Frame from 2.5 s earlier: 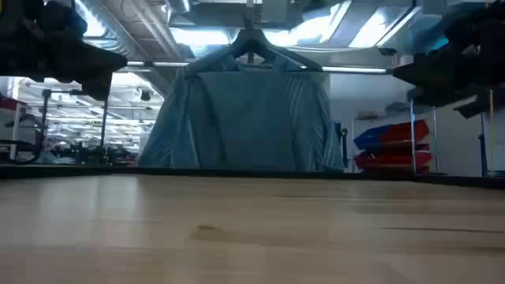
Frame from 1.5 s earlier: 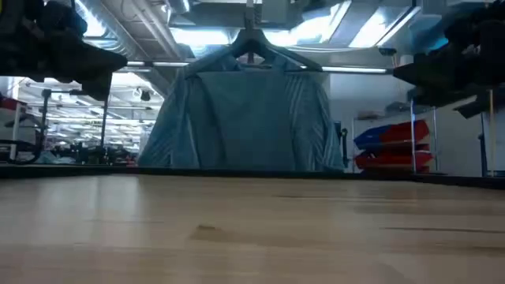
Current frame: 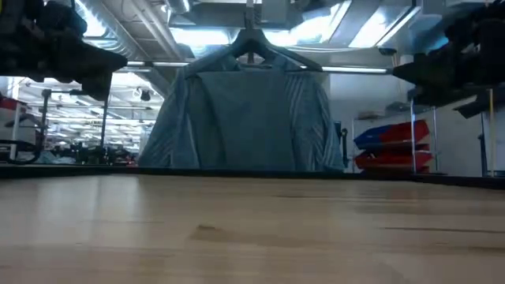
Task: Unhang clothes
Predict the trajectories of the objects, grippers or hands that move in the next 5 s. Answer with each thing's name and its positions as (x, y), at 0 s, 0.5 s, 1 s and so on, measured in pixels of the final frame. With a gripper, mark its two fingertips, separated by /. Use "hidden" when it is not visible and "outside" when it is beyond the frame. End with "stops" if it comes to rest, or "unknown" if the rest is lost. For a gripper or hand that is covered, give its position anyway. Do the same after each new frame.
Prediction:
black trouser hanger: (252, 52) (252, 52) (252, 52) (252, 52) (252, 52) (252, 52) (253, 52) (255, 50) (253, 45) (251, 39) (246, 30)
left gripper: (127, 61)/(125, 62) (132, 38)/(130, 40) (129, 26)/(127, 28) (155, 14)/(152, 18) (201, 7)/(196, 6) (228, 35)/(226, 8) (222, 53)/(231, 33) (232, 59)/(230, 51) (232, 53)/(228, 48) (230, 45)/(226, 40) (225, 33)/(221, 29)
right gripper: (391, 72)/(393, 74) (387, 83)/(389, 86) (385, 93)/(387, 96) (382, 76)/(386, 82) (381, 41)/(385, 53) (392, 12)/(393, 26) (399, 10)/(408, 13) (409, 2)/(399, 22) (405, 3)/(397, 27) (399, 6)/(397, 31) (394, 8)/(398, 32)

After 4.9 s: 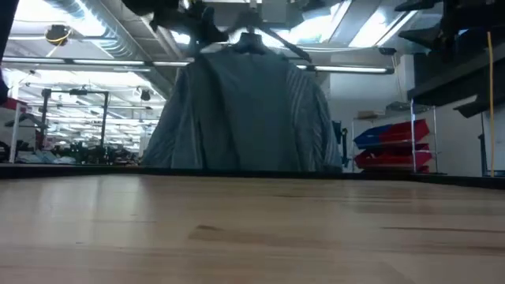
grey-green trousers: (245, 114) (229, 104) (245, 88) (307, 51) (249, 66) (214, 88) (249, 90) (253, 91) (249, 91) (247, 91) (244, 93)
black trouser hanger: (249, 35) (235, 13) (241, 1) hidden hidden hidden hidden hidden hidden hidden hidden
left gripper: (228, 38)/(224, 34) (213, 13)/(210, 9) outside outside outside outside outside outside outside outside outside
right gripper: (395, 9)/(398, 34) (394, 3)/(401, 27) (387, 0)/(383, 3) outside outside outside outside outside outside (272, 0)/(276, 12) (249, 9)/(252, 20)

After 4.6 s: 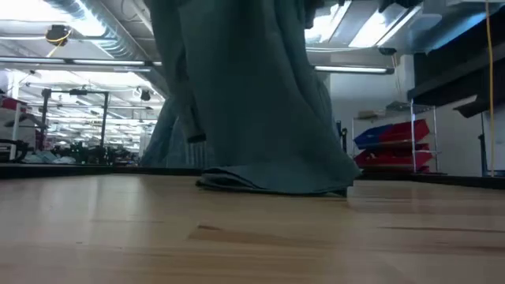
grey-green trousers: (246, 91) (243, 93) (245, 91) (260, 91) (280, 95) (308, 122) (325, 138) (340, 145) (346, 123) (328, 74) (308, 58)
black trouser hanger: hidden hidden hidden hidden hidden hidden hidden (270, 30) (285, 84) (294, 114) (296, 119)
left gripper: outside outside outside outside outside outside outside outside (254, 84)/(258, 80) (262, 97)/(266, 93) (264, 101)/(267, 97)
right gripper: (272, 0)/(276, 12) (243, 12)/(246, 22) (267, 59)/(268, 63) (295, 107)/(297, 110) (335, 134)/(339, 137) (380, 128)/(384, 130) (393, 127)/(397, 129) (406, 112)/(410, 113) (423, 38)/(427, 41) outside outside

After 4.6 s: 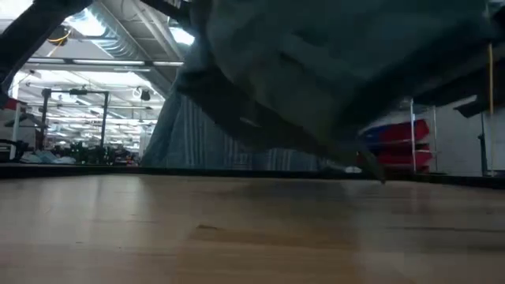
grey-green trousers: (324, 63) (305, 57) (298, 57) (343, 84) (387, 110) (406, 137) (412, 140) (413, 138) (412, 139) stops
black trouser hanger: (296, 118) (296, 119) (296, 119) (295, 119) (294, 119) (294, 118) (278, 116) (267, 145) (267, 176) stops
left gripper: (264, 100)/(267, 96) (264, 101)/(267, 97) (264, 102)/(268, 98) (264, 102)/(268, 98) (264, 103)/(268, 99) (265, 103)/(269, 99) (258, 104)/(262, 100) (252, 110)/(257, 101) (256, 106)/(262, 91) (255, 70)/(261, 56) (244, 52)/(248, 36)
right gripper: outside outside outside outside outside (398, 91)/(404, 93) (398, 84)/(405, 86) (398, 79)/(408, 81) (401, 77)/(420, 81) (401, 73)/(426, 79) (388, 68)/(410, 74)

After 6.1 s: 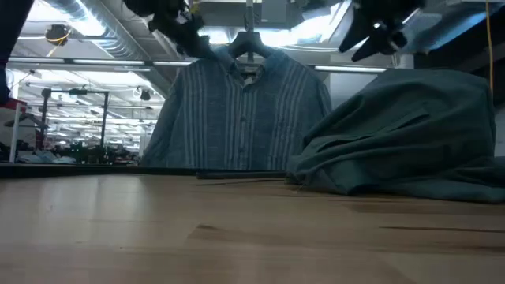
blue striped shirt: (244, 117) (248, 116) (247, 115) (241, 112) (234, 107) (221, 103) (219, 99) (234, 92) (264, 79) (287, 75) (286, 76)
black shirt hanger: (251, 54) (251, 53) (250, 51) (246, 46) (242, 36) (234, 35) (232, 28) (248, 8) hidden hidden hidden
left gripper: (214, 61)/(208, 37) (217, 64)/(212, 45) (220, 61)/(217, 54) (219, 52)/(216, 46) (216, 41)/(212, 35) (204, 35)/(201, 31) (203, 29)/(200, 24) (211, 13)/(208, 8) outside outside outside
right gripper: (340, 52)/(352, 61) (331, 57)/(344, 67) (333, 62)/(345, 71) (332, 64)/(345, 72) (331, 63)/(343, 72) (324, 59)/(335, 67) (305, 43)/(316, 55) (288, 4)/(298, 17) outside outside outside

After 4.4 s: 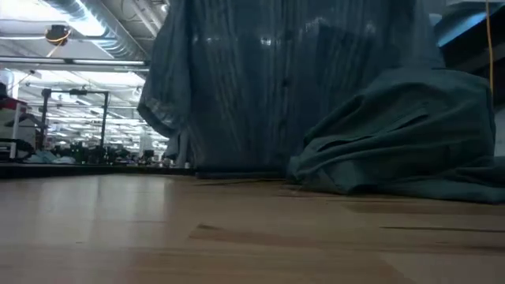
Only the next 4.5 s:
blue striped shirt: (288, 75) (284, 75) (292, 79) (299, 86) (305, 90) (309, 88) (315, 86) (324, 83) stops

